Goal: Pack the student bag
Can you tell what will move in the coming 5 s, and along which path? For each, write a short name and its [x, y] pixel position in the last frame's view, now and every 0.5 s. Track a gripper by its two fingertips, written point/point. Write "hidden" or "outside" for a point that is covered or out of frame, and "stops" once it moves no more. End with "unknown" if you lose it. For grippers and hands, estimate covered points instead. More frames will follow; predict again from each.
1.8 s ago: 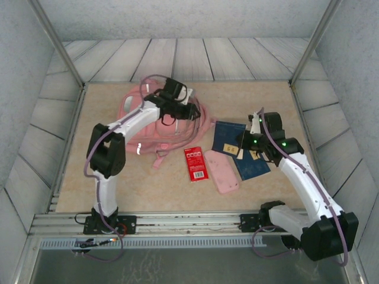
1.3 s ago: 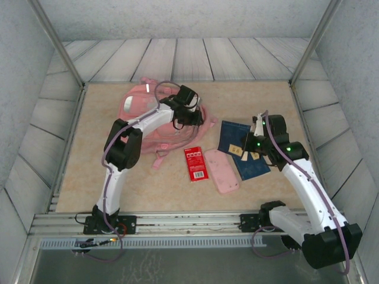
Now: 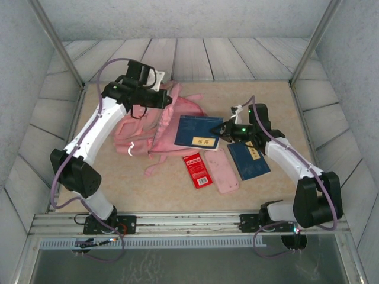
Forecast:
pink backpack: [160, 125] [164, 133] [166, 140] [163, 140] [160, 140] [156, 138] [151, 137] [147, 136] [141, 135] [136, 134] [136, 134]
thick blue book with yellow label: [198, 133] [182, 136] [166, 138] [155, 133] [151, 137] [147, 136] [144, 136] hidden hidden hidden hidden
pink pencil case: [221, 170] [225, 177] [229, 182] stops
robot's left gripper: [172, 101]/[172, 101] [170, 115]/[170, 115] [164, 112]/[165, 112] [161, 109]/[162, 109] [156, 113]/[156, 113] [153, 111]/[154, 111] [155, 113]/[155, 113] [158, 119]/[159, 119] [189, 130]/[197, 131] [221, 150]/[229, 149] [229, 157]/[235, 156]
robot's right gripper: [213, 128]/[214, 128] [196, 131]/[197, 131] [175, 132]/[175, 132] [163, 128]/[164, 129] [163, 133]/[171, 137] [164, 137]/[168, 139] [156, 135]/[159, 137] [204, 125]/[216, 126] [251, 146]/[265, 153] [257, 152]/[267, 158] [260, 151]/[271, 158]

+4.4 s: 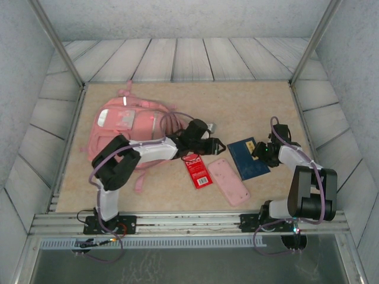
thin blue book with yellow label: [249, 159] [249, 159] [246, 157] [241, 153] [237, 150] [235, 149] [236, 147] [236, 146] [227, 137] [209, 135] [196, 148]
robot's left gripper: [218, 149]/[226, 148] [227, 156]/[233, 155] [232, 157]/[237, 156] [220, 140]/[224, 139] [219, 145]/[224, 144] [222, 149]/[227, 148] [225, 144]/[228, 143] [228, 146]/[230, 145] [221, 140]/[222, 139] [201, 131]/[201, 131] [182, 148]/[183, 149]
robot's right gripper: [257, 152]/[267, 158] [261, 151]/[272, 158] [256, 155]/[264, 160] [245, 153]/[251, 157] [250, 153]/[254, 156] [249, 153]/[251, 154] [250, 153]/[251, 154] [248, 153]/[250, 154] [249, 141]/[258, 147] [244, 104]/[255, 107] [213, 123]/[219, 115]

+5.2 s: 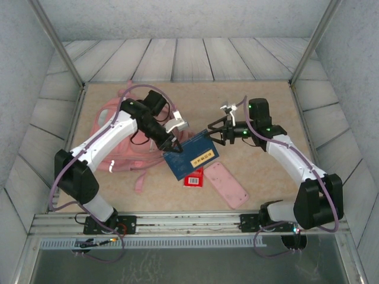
pink backpack: [136, 134] [136, 134] [136, 134] [136, 134] [136, 134] [136, 133] [140, 132] [146, 132] [152, 132] stops
thin blue book with yellow label: [191, 155] [194, 152] [198, 146] [218, 132] [225, 132] [222, 134] [204, 135] [187, 131] [169, 127] [153, 126] [149, 126]
robot's left gripper: [181, 150]/[182, 151] [183, 147]/[183, 149] [184, 137]/[186, 140] [174, 127]/[180, 130] [173, 134]/[180, 136] [177, 129]/[177, 129] [165, 110]/[165, 110] [159, 106]/[159, 106] [161, 102]/[161, 102] [162, 97]/[162, 97] [161, 95]/[161, 95]
robot's right gripper: [206, 132]/[211, 124] [206, 139]/[208, 136] [211, 136]/[212, 136] [233, 123]/[235, 122] [240, 125]/[241, 125] [238, 128]/[239, 127] [219, 126]/[220, 126] [198, 129]/[198, 130] [176, 119]/[176, 120] [160, 118]/[160, 119] [153, 124]/[154, 124]

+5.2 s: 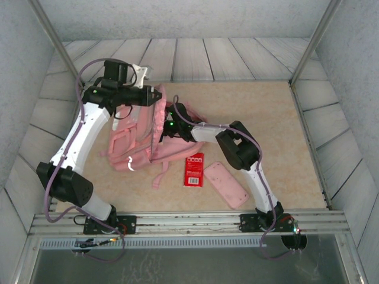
pink backpack: [153, 132] [153, 132] [154, 133] [154, 134] [155, 135] [155, 135] [154, 135] [150, 133] [144, 130] stops
robot's left gripper: [161, 96]/[162, 96] [161, 98]/[161, 98] [162, 101]/[163, 101] [176, 111]/[176, 111] [187, 119]/[188, 119] [184, 117]/[189, 117] [149, 128]/[161, 131] [133, 140]/[148, 143] [132, 142]/[147, 145] [132, 138]/[146, 144] [140, 145]/[150, 154]
robot's right gripper: [152, 124]/[153, 124] [153, 123]/[159, 125] [183, 120]/[192, 121] [208, 138]/[217, 138] [209, 139]/[218, 139] [208, 140]/[217, 139] [204, 142]/[213, 141] [195, 135]/[203, 136] [188, 120]/[194, 121] [200, 127]/[211, 126] [207, 141]/[217, 140]

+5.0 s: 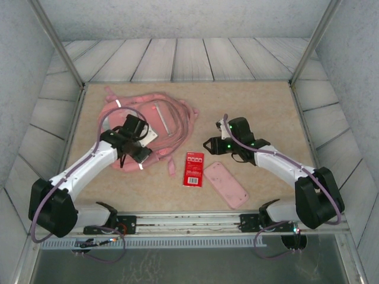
robot's left gripper: [139, 145]/[150, 154] [150, 148]/[156, 156] [151, 145]/[156, 152] [150, 152]/[156, 159] [149, 161]/[154, 168] [143, 152]/[150, 160] [144, 156]/[150, 163] [146, 156]/[147, 158] [150, 151]/[150, 151] stops
robot's right gripper: [207, 141]/[217, 140] [206, 142]/[217, 141] [207, 144]/[217, 142] [206, 144]/[216, 142] [207, 145]/[217, 144] [207, 147]/[217, 145] [207, 147]/[217, 145] [205, 151]/[214, 149] [187, 152]/[192, 145] [170, 146]/[174, 140] [161, 149]/[165, 143]

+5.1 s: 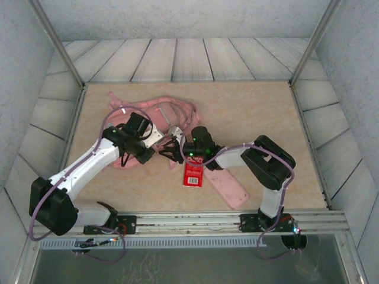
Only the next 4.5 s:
pink backpack: [149, 130] [149, 130] [149, 130] [149, 131] [149, 131] [159, 127] [170, 123] [173, 123] stops
robot's left gripper: [151, 152]/[151, 153] [151, 152]/[151, 153] [151, 153]/[151, 153] [150, 153]/[150, 153] [148, 153]/[148, 153] [146, 151]/[146, 152] [144, 143]/[144, 143] [141, 137]/[149, 142] [178, 142]/[183, 149] [194, 144]/[197, 149]
robot's right gripper: [161, 149]/[164, 143] [160, 150]/[163, 145] [160, 149]/[162, 144] [158, 147]/[160, 144] [160, 146]/[160, 145] [187, 141]/[187, 141] [213, 139]/[214, 138] [207, 145]/[207, 145] stops

